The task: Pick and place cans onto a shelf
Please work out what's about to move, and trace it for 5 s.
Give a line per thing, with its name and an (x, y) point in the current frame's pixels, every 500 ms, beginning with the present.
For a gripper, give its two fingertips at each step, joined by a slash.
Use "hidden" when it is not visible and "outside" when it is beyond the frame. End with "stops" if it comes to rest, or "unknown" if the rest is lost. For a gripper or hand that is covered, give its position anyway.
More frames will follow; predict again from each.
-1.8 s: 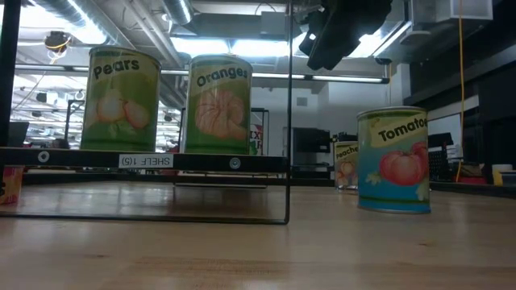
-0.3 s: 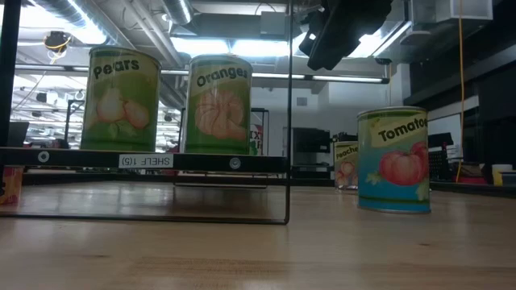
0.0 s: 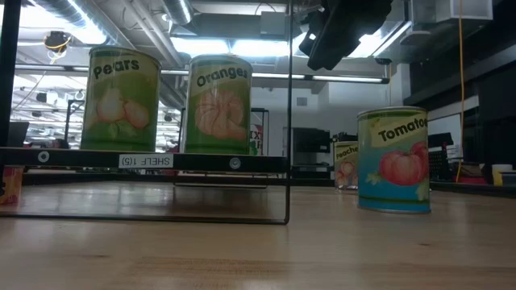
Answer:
short red and green can: hidden hidden hidden hidden hidden hidden hidden hidden (76, 59) (156, 53) (181, 89)
robot's left gripper: outside outside outside outside outside outside outside outside (64, 44)/(64, 44) (147, 37)/(147, 37) (184, 64)/(184, 64)

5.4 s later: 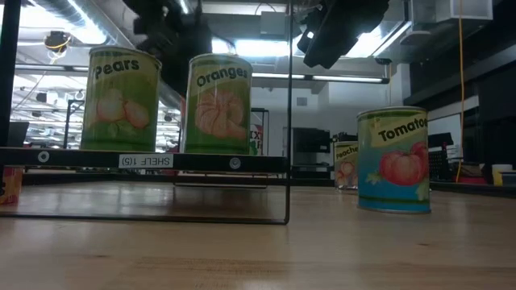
robot's left gripper: (193, 101)/(193, 101) (197, 126)/(197, 126) (196, 129)/(196, 128) (195, 131)/(195, 130) (195, 133)/(192, 132) (197, 131)/(195, 130) (197, 133)/(192, 133) (195, 134)/(190, 135) (193, 135)/(191, 135) (197, 134)/(196, 134) (210, 130)/(211, 130)

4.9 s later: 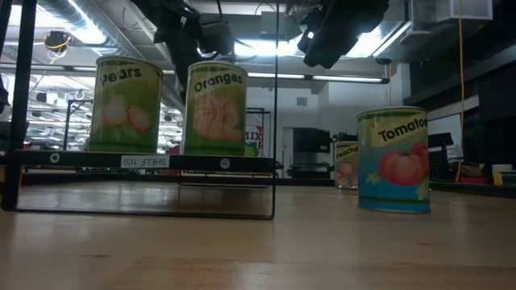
robot's left gripper: (211, 130)/(211, 130) (209, 130)/(210, 130) (210, 130)/(211, 130) (213, 129)/(214, 129) (220, 127)/(221, 126) (220, 139)/(222, 140) (218, 140)/(218, 140) (206, 142)/(206, 142) (199, 123)/(199, 123) (193, 124)/(193, 124) (192, 134)/(192, 134)
robot's right gripper: (314, 59)/(310, 65) (314, 59)/(310, 65) (314, 59)/(310, 65) (314, 59)/(310, 65) (314, 59)/(310, 65) (315, 59)/(311, 65) (315, 59)/(311, 65) (315, 59)/(311, 65) (315, 60)/(310, 65) (304, 67)/(299, 71) (294, 78)/(290, 80)

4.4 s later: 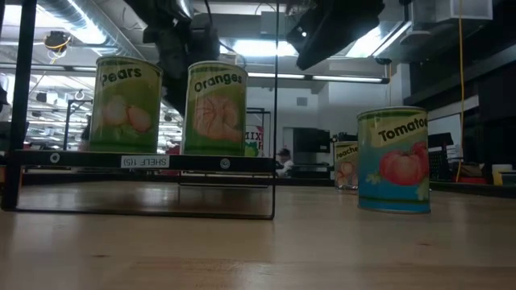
robot's left gripper: (195, 124)/(195, 124) (193, 129)/(192, 129) (194, 138)/(192, 138) (195, 138)/(190, 138) (198, 138)/(193, 137) (197, 116)/(193, 116) (167, 64)/(162, 62) (150, 71)/(146, 68) (152, 80)/(149, 78) stops
robot's right gripper: (307, 64)/(302, 68) (295, 76)/(291, 79) (294, 78)/(290, 81) (295, 79)/(291, 82) (295, 79)/(291, 82) (305, 71)/(301, 74) (327, 47)/(325, 49) (335, 101)/(335, 103) (338, 114)/(339, 115) (339, 119)/(340, 120) (342, 140)/(343, 140)

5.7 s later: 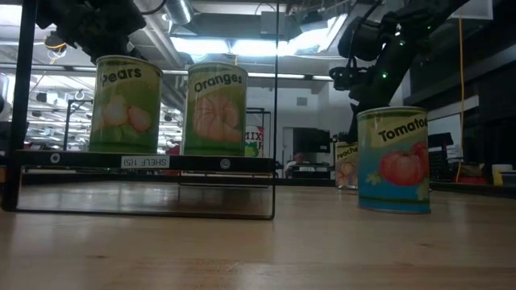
peaches can: (351, 165) (350, 165) (340, 157) (290, 127) (230, 93) (190, 87) (184, 113) (183, 122) (184, 123) stops
robot's right gripper: (348, 143)/(348, 143) (347, 149)/(348, 148) (341, 141)/(341, 141) (311, 67)/(311, 67) (247, 13)/(247, 13) (198, 54)/(198, 54) (197, 79)/(197, 79) (194, 90)/(194, 90) (194, 90)/(193, 91) (195, 89)/(193, 91) (223, 67)/(219, 70)

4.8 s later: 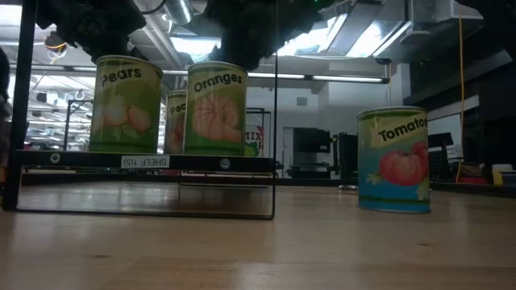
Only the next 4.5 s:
peaches can: (187, 124) (187, 124) (183, 124) (170, 122) (165, 122) stops
robot's right gripper: (200, 80)/(197, 83) (230, 99)/(227, 100) (209, 107)/(208, 108) (199, 100)/(198, 101) (213, 85)/(211, 87) (284, 42)/(280, 51) (384, 77)/(376, 83) (409, 102)/(401, 103) (408, 103)/(400, 103) (404, 102)/(396, 103)

